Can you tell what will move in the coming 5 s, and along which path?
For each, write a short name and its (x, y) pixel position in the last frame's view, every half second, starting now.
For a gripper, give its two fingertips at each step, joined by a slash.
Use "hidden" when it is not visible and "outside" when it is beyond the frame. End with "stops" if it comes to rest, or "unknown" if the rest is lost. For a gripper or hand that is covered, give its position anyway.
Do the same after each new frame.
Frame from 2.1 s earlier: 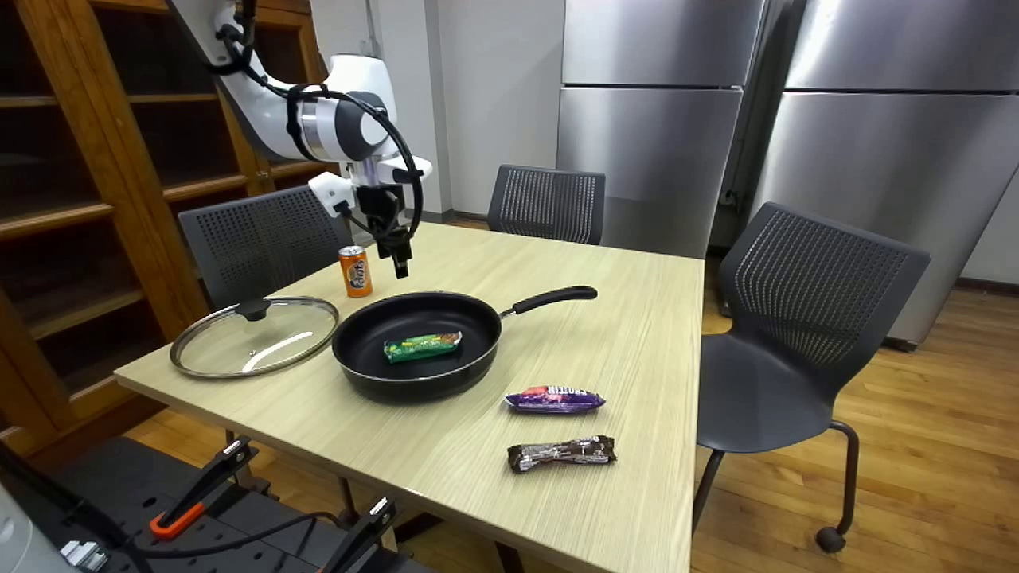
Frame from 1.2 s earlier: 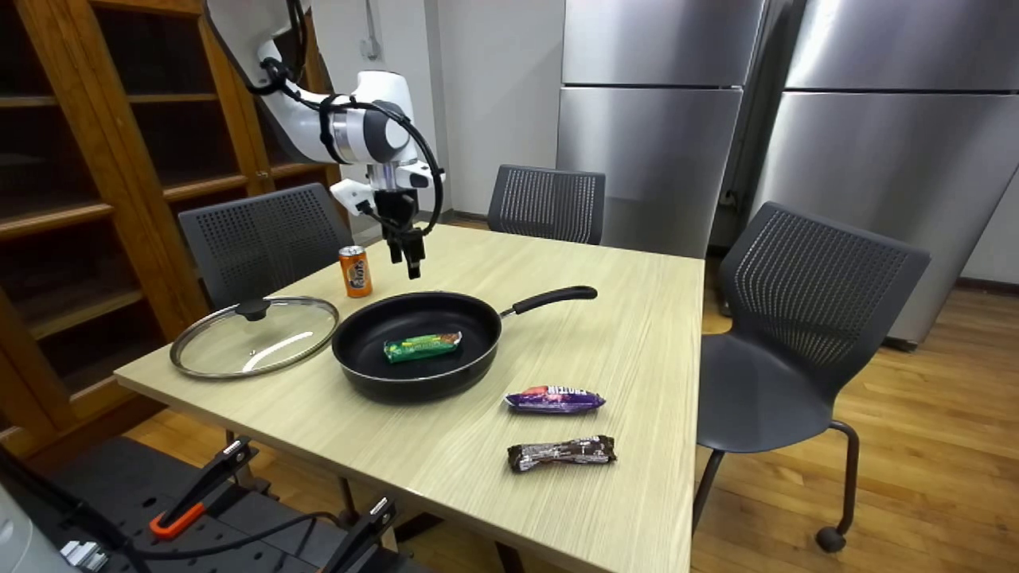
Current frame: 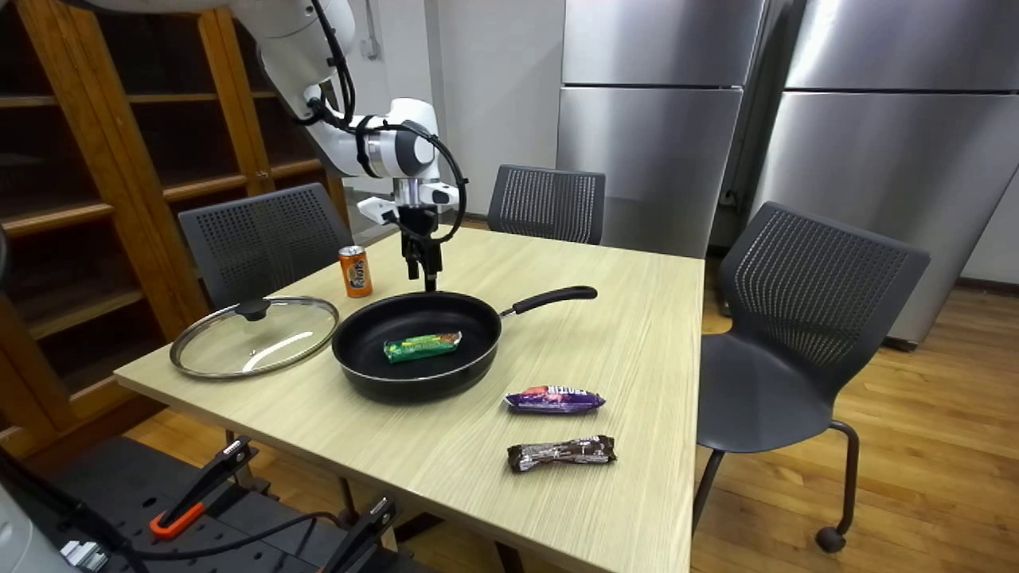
gripper: (432, 292)/(414, 281) (431, 290)/(413, 280) (432, 297)/(414, 287) (438, 303)/(420, 293) (442, 306)/(424, 295) (439, 305)/(428, 298) (437, 303)/(432, 300) (437, 296)/(433, 293) (440, 273)/(435, 269) stops

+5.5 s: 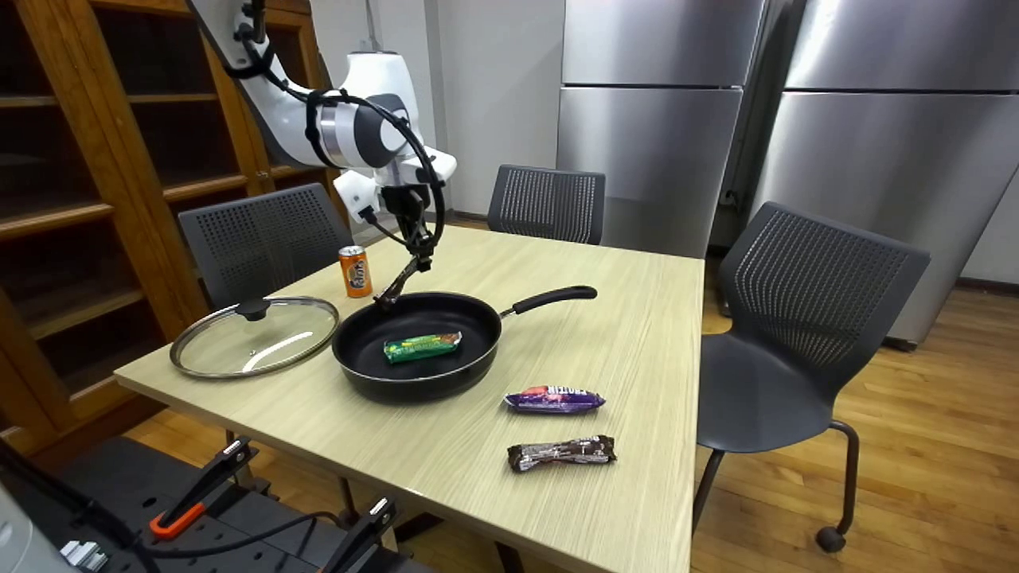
dark brown wrapped snack bar: (401, 280) (406, 297) (412, 314) (412, 322) stops
gripper: (426, 270)/(420, 265) (429, 287)/(425, 281) (439, 306)/(435, 300) (436, 320)/(433, 313) (438, 327)/(433, 313) (441, 321)/(431, 297) (442, 303)/(432, 279) (449, 295)/(437, 270) (477, 293)/(462, 267) (511, 297)/(493, 269) (529, 314)/(512, 283)

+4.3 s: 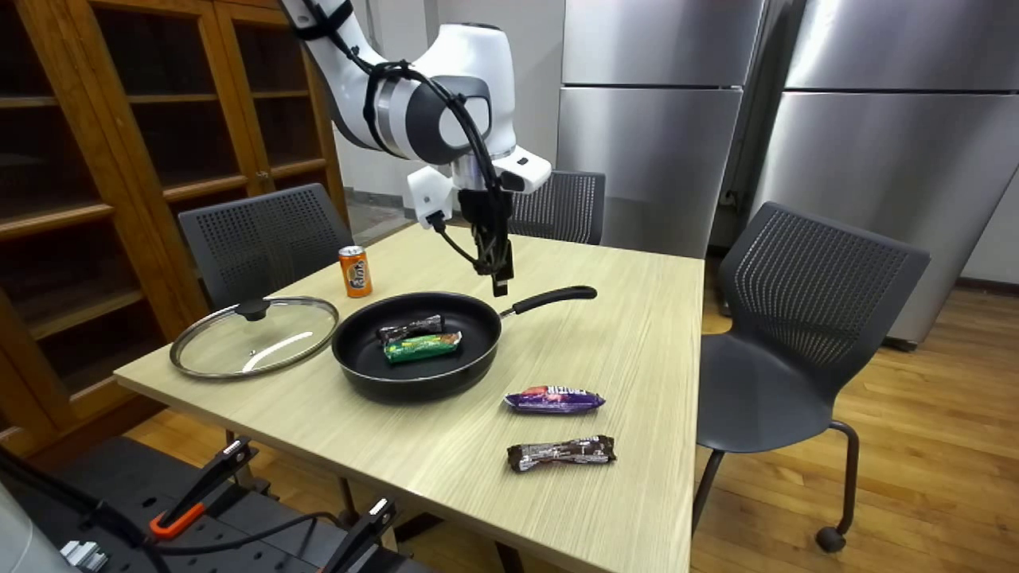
purple protein bar: (554, 399) (554, 399) (554, 399) (554, 399) (554, 399) (554, 399) (554, 399) (554, 399) (554, 394) (556, 373) (557, 353)
gripper: (501, 294)/(484, 267) (525, 308)/(508, 277) (532, 332)/(517, 298) (534, 358)/(521, 322) (535, 386)/(523, 348) (542, 410)/(530, 371) (546, 414)/(534, 376) (554, 417)/(541, 380) (551, 416)/(545, 398) (550, 404)/(547, 397) (553, 371)/(550, 366)

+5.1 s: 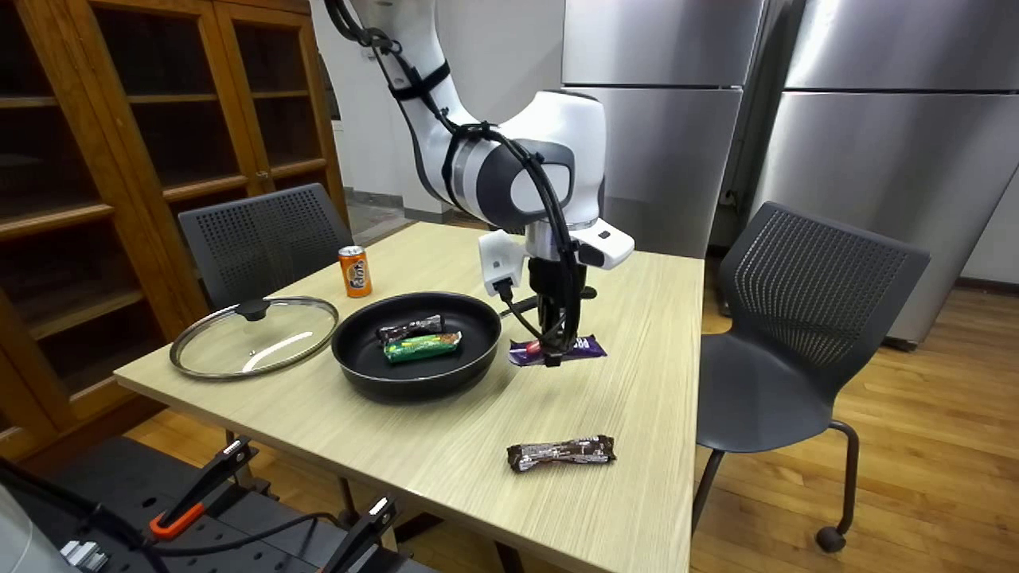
purple protein bar: (557, 350) (539, 322) (507, 303) (476, 298) (452, 304) (438, 320) (427, 333) (425, 339) (423, 344) (417, 358) (417, 358)
gripper: (553, 367)/(550, 361) (538, 338)/(535, 333) (508, 318)/(504, 314) (476, 310)/(473, 306) (449, 314)/(446, 311) (435, 332)/(432, 329) (428, 348)/(426, 345) (426, 353)/(424, 350) (426, 355)/(422, 349) (428, 361)/(418, 344) (439, 347)/(428, 324)

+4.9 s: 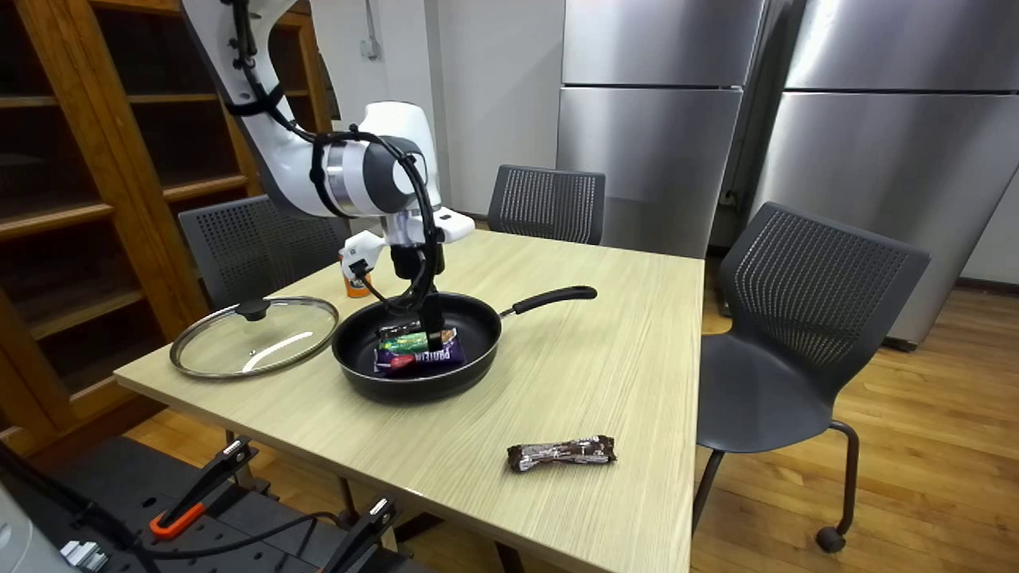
gripper: (437, 349)/(426, 328) (459, 335)/(449, 309) (492, 342)/(482, 311) (520, 361)/(510, 326) (534, 382)/(524, 342) (546, 408)/(533, 363) (546, 409)/(533, 365) (545, 414)/(532, 369) (549, 436)/(537, 388) (548, 462)/(538, 411) (554, 476)/(543, 424)

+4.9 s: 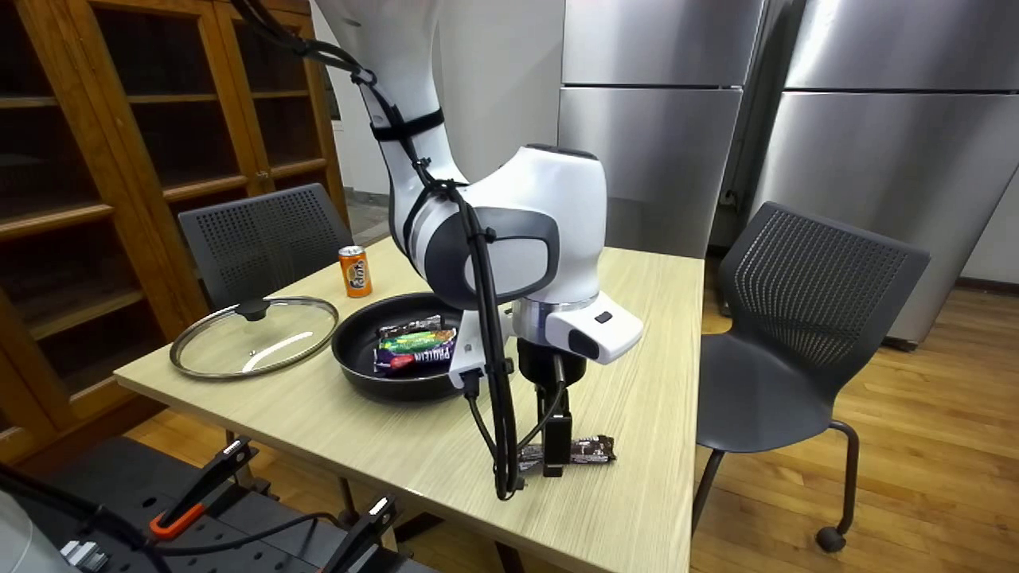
brown and silver wrapped snack bar: (560, 454) (560, 454) (560, 454) (564, 451) (573, 430) (562, 393) (529, 361) (492, 338) (490, 327) (477, 325) (456, 325)
gripper: (553, 474)/(543, 422) (556, 479)/(545, 428) (559, 476)/(551, 440) (559, 463)/(557, 456) (573, 442)/(571, 436) (563, 404)/(561, 398) (527, 369)/(525, 364) (491, 346)/(489, 341) (488, 330)/(486, 326) (476, 331)/(474, 328) (436, 321)/(434, 318)

